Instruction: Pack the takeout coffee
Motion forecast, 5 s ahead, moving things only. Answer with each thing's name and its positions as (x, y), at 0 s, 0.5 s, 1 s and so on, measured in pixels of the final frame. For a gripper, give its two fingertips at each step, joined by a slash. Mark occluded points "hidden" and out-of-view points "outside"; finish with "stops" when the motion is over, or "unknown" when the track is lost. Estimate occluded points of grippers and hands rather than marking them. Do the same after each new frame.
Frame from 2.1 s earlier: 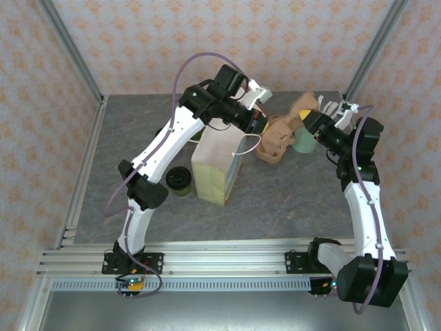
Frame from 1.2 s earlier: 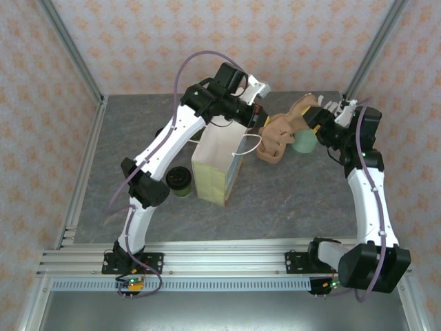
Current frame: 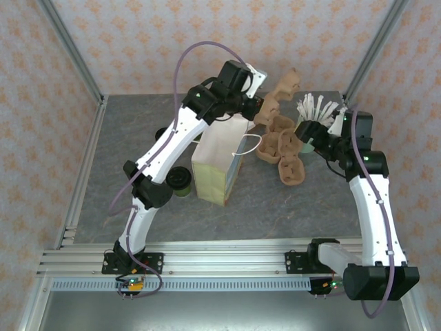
brown pulp cup carrier: (277, 99) (273, 88) (270, 83) (269, 82) (268, 83) (267, 85) (268, 88) (277, 92) (268, 93) (262, 98) (262, 100)
robot's left gripper: (259, 103)/(259, 104) (253, 104)/(253, 105) (252, 99)/(252, 100) (251, 99)/(251, 99) (253, 102)/(254, 102) (255, 103)/(255, 103) (254, 103)/(257, 109) (247, 94)/(259, 106) (253, 101)/(266, 110) (252, 99)/(263, 106) (252, 98)/(264, 106)
robot's right gripper: (299, 130)/(313, 141) (305, 96)/(313, 112) (286, 78)/(291, 90) (287, 74)/(291, 82) (287, 74)/(291, 80) (289, 78)/(291, 81) (291, 82)/(291, 82) (296, 87)/(296, 87) (287, 85)/(287, 85) (282, 91)/(282, 91) (282, 91)/(282, 91)

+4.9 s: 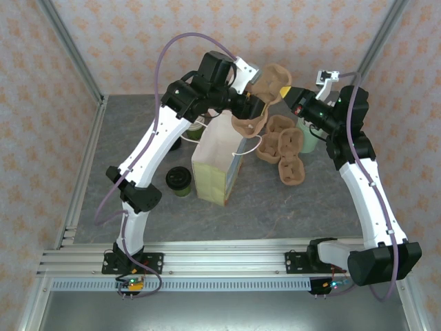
brown pulp cup carrier: (262, 100) (262, 101) (263, 101) (254, 105) (239, 109) (224, 113) (223, 132) (221, 139) (222, 143) (221, 150) (220, 151)
robot's left gripper: (251, 98)/(263, 106) (253, 99)/(265, 107) (256, 100)/(265, 107) (257, 102)/(263, 105) (250, 98)/(256, 101) (218, 109)/(225, 112) (221, 130)/(227, 133) (218, 135)/(224, 138) (219, 140)/(225, 142) (217, 146)/(223, 149) (216, 150)/(221, 152)
robot's right gripper: (282, 91)/(282, 91) (282, 91)/(282, 91) (281, 90)/(281, 90) (281, 90)/(281, 90) (290, 90)/(300, 96) (296, 104)/(309, 111) (293, 114)/(307, 121) stops

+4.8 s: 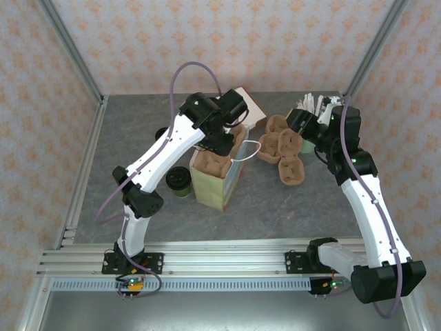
brown pulp cup carrier: (220, 150) (221, 152) (222, 154) (220, 158) (218, 161) (216, 164) (215, 167) (214, 170) (213, 176) stops
paper bag with white handles: (218, 165) (219, 166) (220, 169) (218, 172) (216, 174) (215, 176) (213, 179) (212, 182) (207, 184) stops
robot's left gripper: (216, 148)/(222, 151) (217, 152)/(223, 154) (218, 152)/(224, 155) (216, 156)/(222, 159) (214, 161)/(220, 163) (211, 164)/(216, 167) (213, 164)/(219, 167) (211, 170)/(216, 172) (206, 177)/(211, 180) (208, 172)/(212, 174) (206, 173)/(210, 174)
robot's right gripper: (291, 114)/(305, 121) (291, 115)/(304, 123) (289, 117)/(303, 124) (289, 117)/(302, 125) (289, 119)/(302, 126) (288, 119)/(301, 126) (286, 120)/(299, 127) (286, 120)/(299, 128) (285, 122)/(298, 129) (280, 123)/(293, 130) (242, 139)/(253, 139)

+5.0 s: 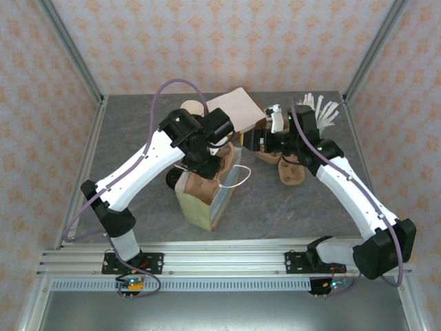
brown pulp cup carrier: (211, 173) (210, 173) (211, 179) (212, 184) (212, 186) (212, 187) (212, 188) (211, 189) hidden hidden hidden
paper bag with white handles: (207, 185) (207, 185) (207, 184) (206, 183) (206, 183) (206, 183) (206, 182) (205, 181) (206, 179) (207, 176) (208, 174)
robot's left gripper: (206, 173)/(210, 174) (205, 173)/(209, 175) (206, 173)/(209, 175) (205, 175)/(210, 178) (205, 166)/(211, 168) (203, 169)/(211, 173) (206, 171)/(215, 175) (210, 175)/(218, 179) (209, 180)/(217, 184) (207, 184)/(215, 188) (208, 184)/(215, 187)
robot's right gripper: (242, 139)/(253, 138) (237, 144)/(251, 140) (232, 148)/(248, 144) (238, 141)/(257, 139) (259, 133)/(282, 134) (257, 141)/(279, 141) stops

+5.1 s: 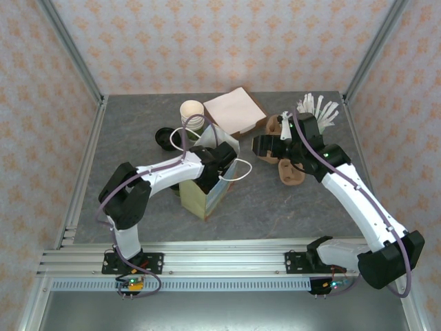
brown pulp cup carrier: hidden hidden hidden (212, 184) (212, 184) (212, 184) (212, 184) (212, 184) (216, 180) (219, 176) (222, 173)
paper bag with white handles: (208, 173) (209, 172) (209, 172) (209, 173) (209, 173) (209, 173) (209, 173) (209, 173) (213, 169) (217, 166) (221, 163)
robot's left gripper: (208, 184)/(216, 187) (210, 183)/(217, 187) (210, 179)/(219, 184) (211, 171)/(221, 176) (212, 160)/(223, 165) (205, 134)/(217, 138) (150, 131)/(166, 131) (143, 147)/(159, 146) (147, 167)/(162, 165) (155, 172)/(171, 171) (163, 170)/(181, 173)
robot's right gripper: (256, 143)/(279, 144) (256, 143)/(279, 144) (256, 143)/(279, 144) (256, 143)/(279, 144) (257, 144)/(279, 144) (257, 139)/(277, 139) (228, 132)/(247, 124) (227, 139)/(243, 130) (240, 126)/(255, 119) (238, 122)/(259, 114) (244, 125)/(267, 118)

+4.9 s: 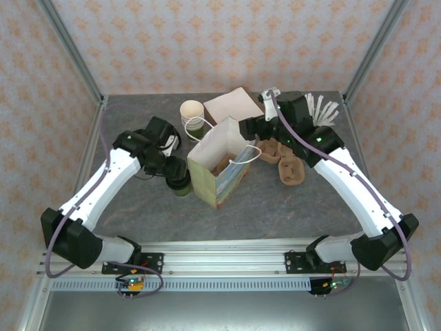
green coffee cup with black lid: (179, 181) (179, 181) (179, 182) (179, 182) (179, 183) (179, 183) (172, 175) (162, 162) (152, 149) (175, 145) (207, 144)
robot's left gripper: (162, 171)/(180, 173) (167, 171)/(186, 174) (169, 172)/(189, 176) (169, 170)/(190, 174) (168, 173)/(189, 179) (168, 175)/(188, 181) (169, 176)/(188, 181) (168, 176)/(184, 181) (136, 147)/(156, 152) (156, 127)/(176, 134) (195, 134)/(212, 144)
robot's right gripper: (244, 123)/(267, 115) (246, 123)/(270, 116) (245, 123)/(269, 117) (245, 124)/(269, 117) (245, 124)/(269, 117) (245, 124)/(269, 117) (245, 124)/(268, 118) (245, 124)/(268, 118) (255, 121)/(277, 120) (239, 128)/(254, 127) (237, 131)/(253, 131)

